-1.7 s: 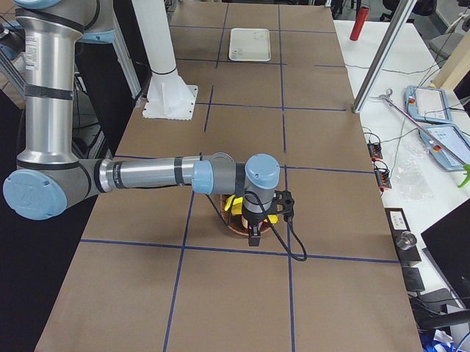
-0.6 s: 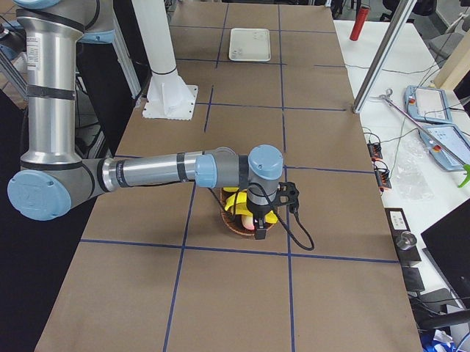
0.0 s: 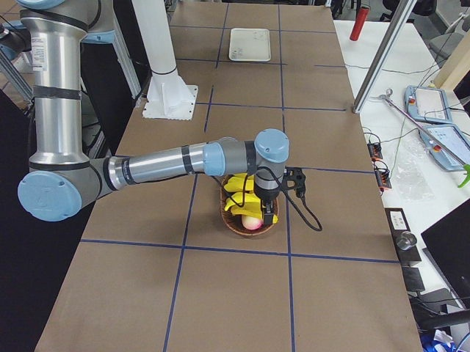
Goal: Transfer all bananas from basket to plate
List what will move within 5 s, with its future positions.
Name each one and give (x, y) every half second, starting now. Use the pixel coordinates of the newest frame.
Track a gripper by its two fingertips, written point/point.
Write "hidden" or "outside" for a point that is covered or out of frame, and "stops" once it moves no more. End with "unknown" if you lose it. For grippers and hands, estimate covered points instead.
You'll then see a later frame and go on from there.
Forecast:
curved yellow banana: (253, 177) (253, 177) (253, 177) (253, 177) (253, 177) (253, 177) (253, 177) (253, 177) (257, 157) (261, 135) (265, 113)
robot's right gripper: (264, 194)/(267, 218) (274, 155)/(273, 176) (278, 144)/(274, 161) (272, 151)/(266, 166) (265, 158)/(260, 172) (264, 164)/(259, 177) (264, 169)/(259, 181) (263, 173)/(259, 183) (263, 171)/(261, 177) (262, 149)/(260, 156) (271, 109)/(267, 115)

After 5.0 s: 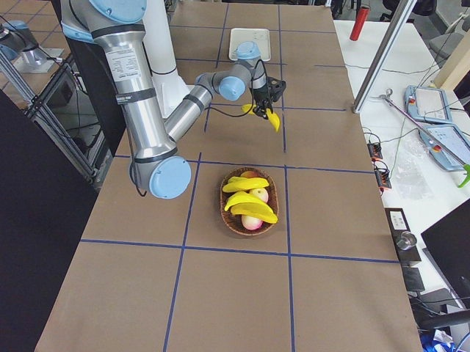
curved yellow banana: (265, 114) (269, 101) (274, 89) (275, 78) (274, 70) (273, 62) (271, 58) (270, 55) (269, 53) stops
robot's left gripper: outside outside/(275, 2) (278, 6)/(275, 10) (272, 21)/(266, 22) (272, 34)/(264, 32) (267, 40)/(259, 37) (263, 43)/(255, 39) (259, 46)/(251, 42) (256, 48)/(251, 45) stops
robot's right gripper: (271, 112)/(267, 118) (277, 91)/(272, 97) (281, 83)/(276, 90) (284, 76)/(279, 82) (282, 66)/(277, 71) (276, 56)/(272, 62) (273, 51)/(269, 57) (273, 49)/(268, 55) (272, 48)/(268, 55) (272, 45)/(265, 57) (271, 42)/(263, 58)

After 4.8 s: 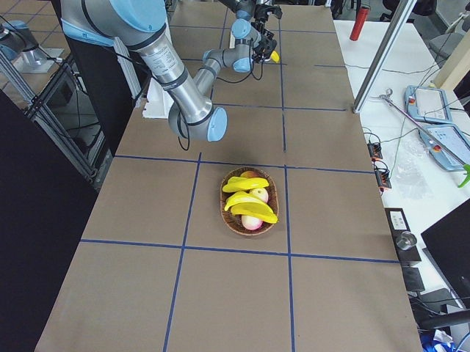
curved yellow banana: (269, 53) (268, 45) (267, 37) (266, 34) (262, 33) (256, 34) (250, 34) stops
robot's left gripper: (255, 48)/(252, 46) (255, 45)/(252, 44) (256, 37)/(254, 36) (256, 34)/(255, 35) (253, 29)/(252, 32) (246, 27)/(244, 30) (243, 29)/(240, 33) (245, 27)/(240, 33) (258, 22)/(254, 28) (263, 20)/(260, 26) (264, 20)/(260, 26)
robot's right gripper: (272, 42)/(263, 58) (272, 47)/(264, 63) (272, 64)/(265, 80) (271, 76)/(267, 91) (273, 86)/(270, 100) (276, 96)/(275, 111) (277, 103)/(278, 118) (276, 106)/(277, 121) (277, 116)/(281, 131) (269, 144)/(277, 159) (266, 160)/(273, 175)

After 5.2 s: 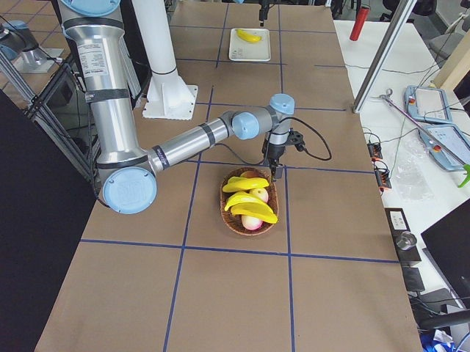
straighter yellow banana: (246, 185) (246, 185) (246, 185) (246, 185) (246, 185) (246, 185) (246, 185) (246, 184) (250, 169) (254, 153) (258, 137)
robot's right gripper: (266, 165)/(273, 181) (264, 170)/(271, 185) (259, 173)/(266, 188) (255, 175)/(262, 190) (254, 178)/(260, 191) (254, 179)/(259, 191) (254, 181)/(258, 189) (255, 181)/(258, 188) (250, 167)/(253, 174) (254, 148)/(256, 155) (267, 131)/(267, 138)

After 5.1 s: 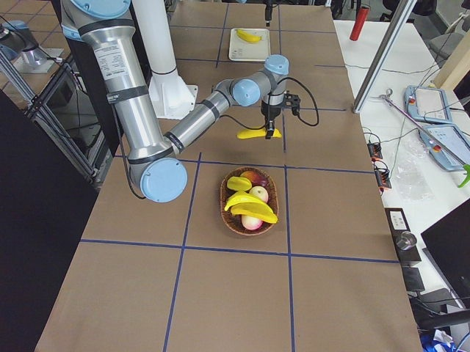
straighter yellow banana: (258, 133) (260, 123) (261, 112) (262, 102) (260, 96) (258, 91) (257, 84) (255, 78) (254, 73) (253, 69) (252, 68)
robot's left gripper: (269, 21)/(268, 27) (266, 31)/(266, 36) (261, 42)/(259, 46) (256, 50)/(251, 51) (254, 54)/(246, 52) (251, 56)/(241, 52) (250, 58)/(239, 53) (249, 60)/(239, 55) (249, 61)/(239, 56) (247, 62)/(237, 57) (246, 63)/(235, 58)
robot's right gripper: (268, 128)/(268, 136) (270, 118)/(268, 126) (272, 105)/(270, 113) (272, 98)/(270, 105) (269, 92)/(268, 100) (268, 89)/(266, 97) (266, 82)/(264, 90) (264, 75)/(262, 82) (263, 68)/(261, 76) (263, 64)/(261, 71) (263, 63)/(261, 71)

